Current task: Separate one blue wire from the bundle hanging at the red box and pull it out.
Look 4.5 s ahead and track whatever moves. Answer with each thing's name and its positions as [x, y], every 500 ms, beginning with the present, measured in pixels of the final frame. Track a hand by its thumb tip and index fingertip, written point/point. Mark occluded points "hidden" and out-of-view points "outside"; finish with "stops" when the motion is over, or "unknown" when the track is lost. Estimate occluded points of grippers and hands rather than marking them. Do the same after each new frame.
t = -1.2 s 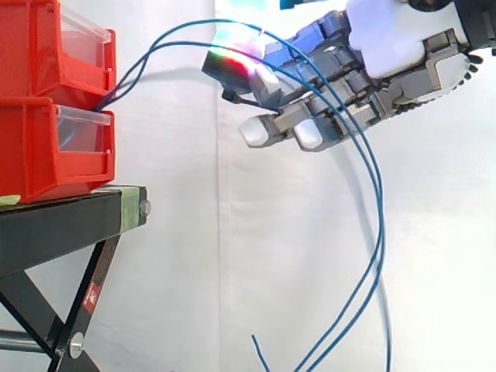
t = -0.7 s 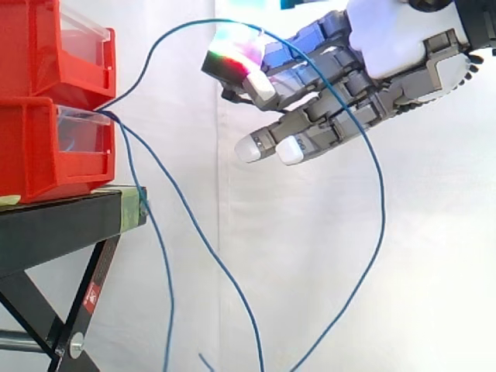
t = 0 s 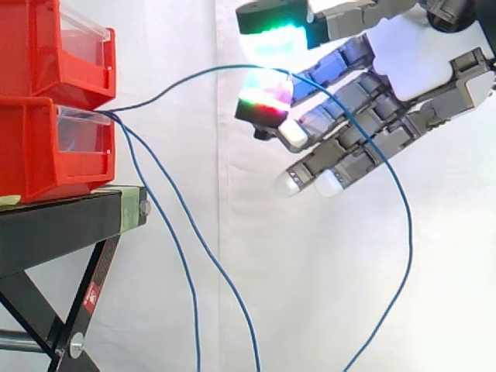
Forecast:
blue wire: [335, 98] [330, 136] [325, 174] [319, 198] [311, 194] [311, 169] [310, 143] stops
blue wire: [198, 234] [196, 233] [194, 232] [190, 232] [186, 232] stops
blue wire: [170, 228] [169, 228] [167, 228] [160, 229] [149, 229] [153, 229] stops
five-fingered robot hand: [265, 56]/[269, 77] [290, 106]/[292, 127] [315, 157]/[315, 177] [328, 188]/[326, 207] [320, 182]/[316, 201] [299, 144]/[293, 165] [277, 107]/[271, 130] stops

